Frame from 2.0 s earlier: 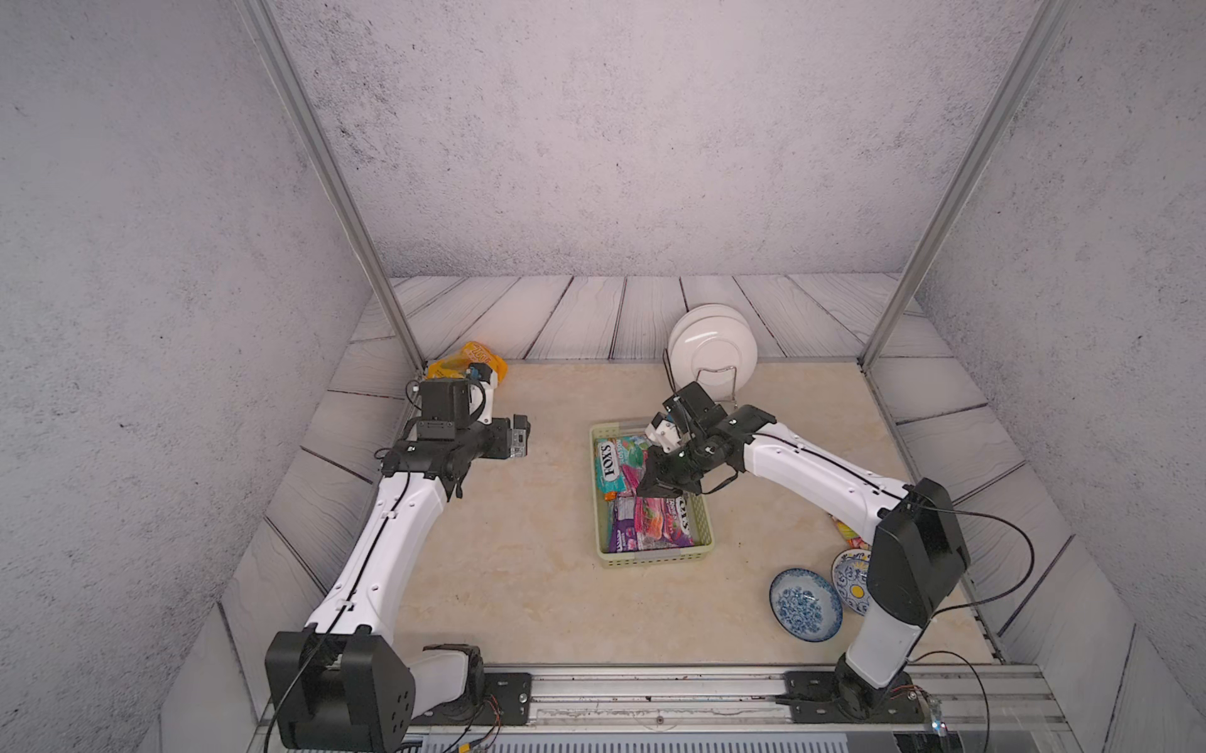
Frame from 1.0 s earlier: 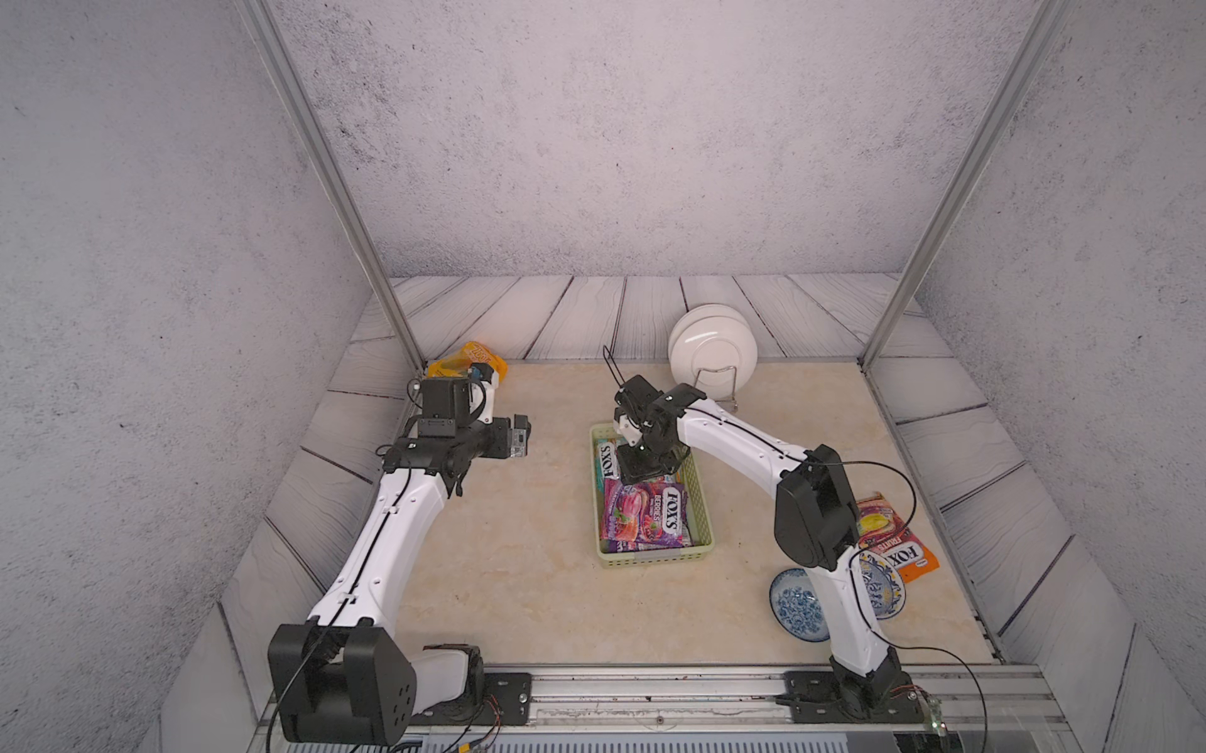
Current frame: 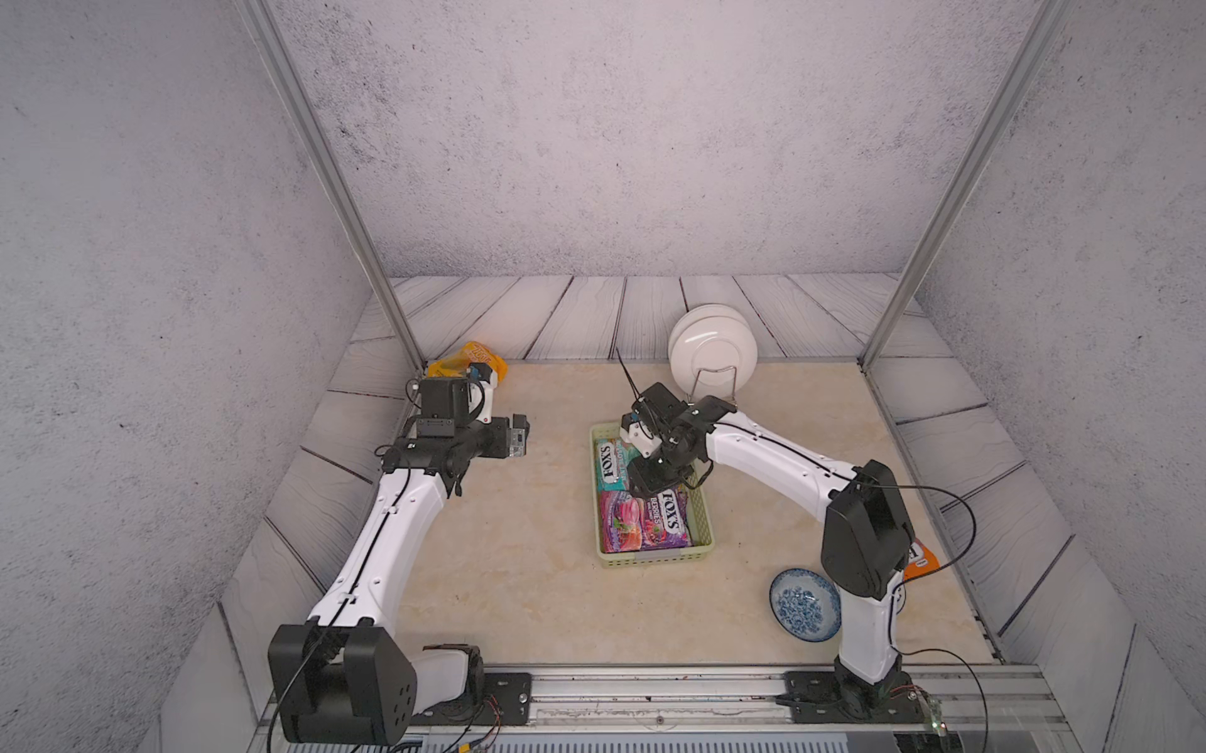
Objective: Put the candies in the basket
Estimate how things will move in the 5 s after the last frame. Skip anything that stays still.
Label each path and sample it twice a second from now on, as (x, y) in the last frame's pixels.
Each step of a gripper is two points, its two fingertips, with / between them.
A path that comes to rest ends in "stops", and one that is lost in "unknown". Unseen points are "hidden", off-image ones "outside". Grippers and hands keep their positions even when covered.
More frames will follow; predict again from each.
yellow candy bag: (467, 369) (467, 369) (467, 369) (467, 369) (467, 369) (467, 369) (467, 369) (467, 369) (482, 372) (514, 378) (552, 381)
robot's left gripper: (478, 425)/(527, 427) (474, 421)/(523, 423) (467, 397)/(516, 400) (464, 397)/(509, 397) (451, 404)/(490, 394) (450, 391)/(486, 378) (436, 406)/(471, 389) (460, 393)/(460, 393) (479, 396)/(480, 396) (500, 371)/(501, 371) (538, 349)/(539, 349)
robot's right gripper: (630, 495)/(650, 487) (634, 512)/(653, 502) (663, 482)/(691, 466) (732, 488)/(778, 460) (778, 507)/(831, 478) (779, 497)/(833, 471) (772, 500)/(823, 472) (770, 501)/(820, 472) (775, 497)/(827, 470) (772, 495)/(826, 469) (754, 486)/(809, 463)

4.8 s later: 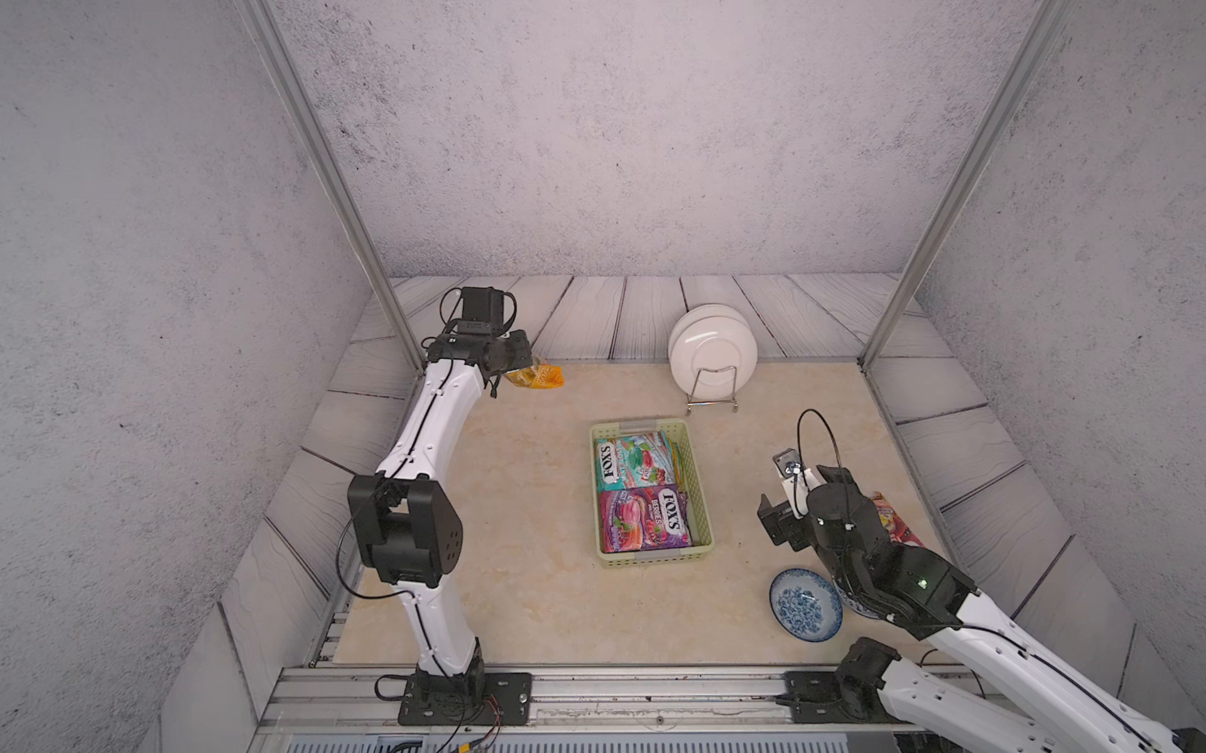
yellow candy bag: (528, 375) (589, 391) (633, 406) (646, 418) (635, 433) (636, 433) (637, 435) (639, 446) stops
robot's left gripper: (516, 353)/(517, 353) (576, 359)/(576, 359) (624, 394)/(624, 394) (625, 449)/(643, 446) (572, 420)/(599, 411) (581, 431)/(603, 422) (602, 432)/(606, 431) (605, 435)/(605, 435) (608, 439)/(608, 439) (596, 434)/(612, 430) (570, 411)/(601, 410)
robot's right gripper: (765, 496)/(819, 470) (724, 471)/(776, 457) (710, 430)/(749, 445) (691, 439)/(728, 453) (670, 416)/(705, 419) (656, 414)/(681, 414) (661, 426)/(662, 426) (670, 440)/(671, 441) (669, 447)/(670, 448) (670, 447)/(680, 448) (702, 432)/(729, 433)

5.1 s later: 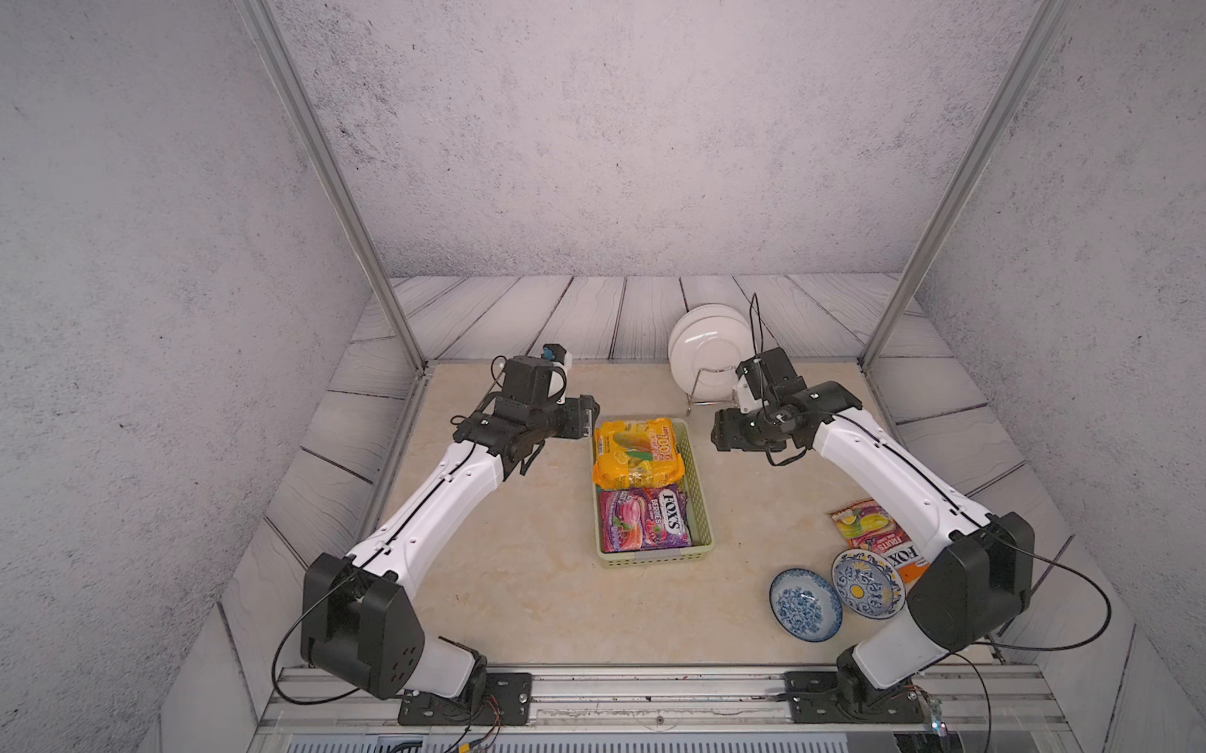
orange Fox's candy bag: (884, 540) (884, 540) (884, 540) (884, 540) (884, 540) (884, 540) (884, 539) (870, 529) (823, 501) (780, 477) (733, 483)
robot's left gripper: (563, 407)/(598, 409) (533, 421)/(581, 432) (507, 418)/(556, 425) (501, 419)/(550, 424) (501, 420)/(549, 424) (501, 421)/(550, 425) (501, 421)/(550, 424) (504, 419)/(553, 423) (495, 418)/(544, 420) (484, 417)/(533, 417) (480, 416)/(529, 416)
robot's right gripper: (714, 437)/(747, 438) (779, 456)/(833, 466) (826, 476)/(877, 501) (838, 487)/(876, 512) (825, 489)/(847, 504) (826, 496)/(848, 511) (835, 507)/(847, 516) (829, 505)/(830, 505) (803, 475)/(804, 476) (783, 459)/(784, 459) (733, 471)/(734, 470)

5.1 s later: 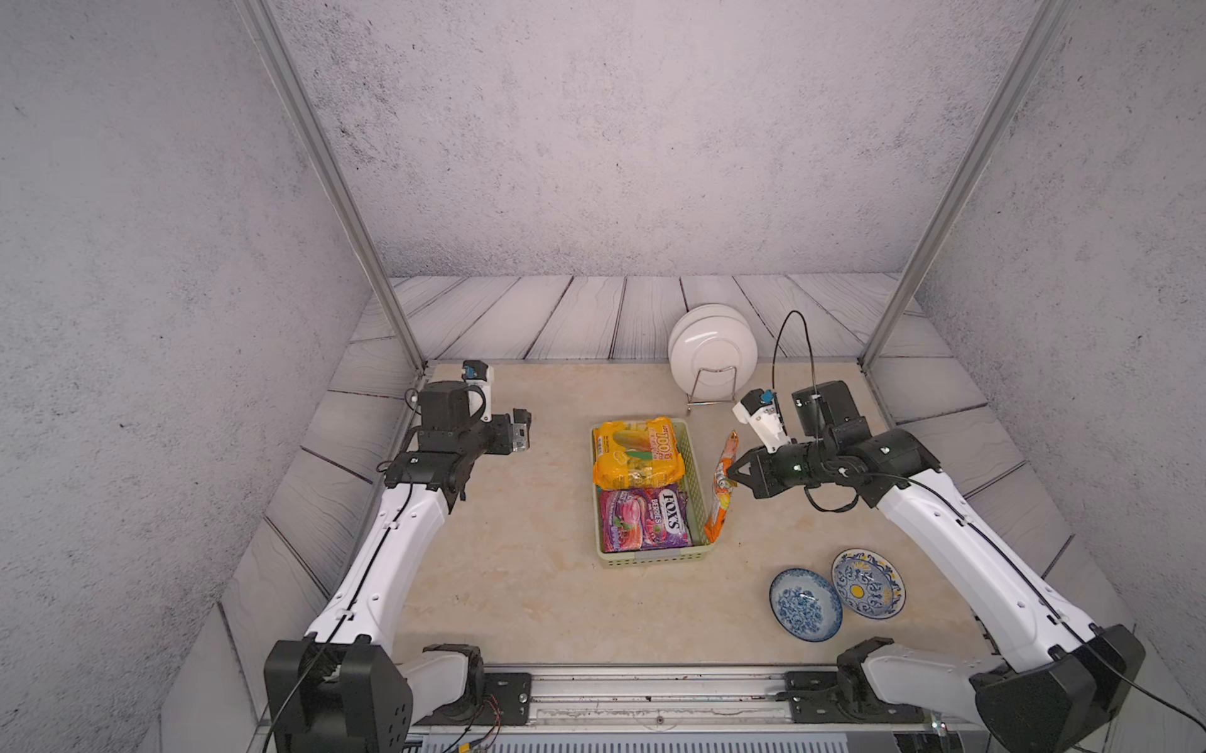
orange Fox's candy bag: (724, 486) (703, 496) (673, 508) (654, 513) stops
robot's left gripper: (480, 416)/(529, 417) (479, 416)/(529, 417) (478, 414)/(527, 415) (477, 414)/(527, 415) (478, 415)/(528, 416) (478, 416)/(528, 418) (470, 419)/(521, 420) (470, 440)/(517, 439) (474, 438)/(520, 437) (479, 457)/(524, 459) (469, 467)/(514, 467)
robot's right gripper: (728, 474)/(729, 473) (687, 492)/(688, 491) (644, 501)/(645, 500) (620, 516)/(620, 515) (599, 525)/(618, 510) (627, 519)/(645, 505) (636, 503)/(658, 483) (679, 454)/(725, 425) (762, 438)/(817, 427) (795, 452)/(849, 452) (802, 455)/(853, 462)

